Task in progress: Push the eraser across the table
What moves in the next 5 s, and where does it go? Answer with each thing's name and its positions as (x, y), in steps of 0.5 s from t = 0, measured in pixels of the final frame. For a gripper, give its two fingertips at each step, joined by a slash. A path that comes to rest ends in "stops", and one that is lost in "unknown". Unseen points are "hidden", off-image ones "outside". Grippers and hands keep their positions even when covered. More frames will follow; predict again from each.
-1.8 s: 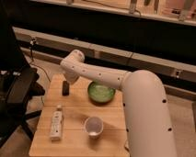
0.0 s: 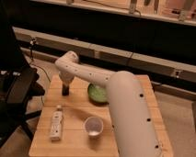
robot's right gripper: (68, 85)/(66, 84) (68, 86)/(66, 84) (72, 89)/(71, 87) (73, 91)/(71, 90) (72, 90)/(70, 88) (71, 90)/(69, 89) (71, 90)/(69, 89) (71, 90)/(69, 88) (70, 89)/(69, 88) (71, 90)/(69, 89) (69, 89)/(67, 87)

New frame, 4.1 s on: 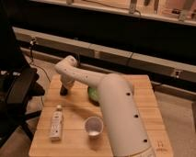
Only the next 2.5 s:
black eraser: (65, 88) (64, 88) (63, 87) (61, 86) (60, 85) (59, 84)
robot's right gripper: (70, 90)/(69, 88) (71, 90)/(69, 89) (68, 88)/(66, 87) (67, 88)/(65, 86) (65, 86)/(63, 85) (64, 84)/(62, 82)

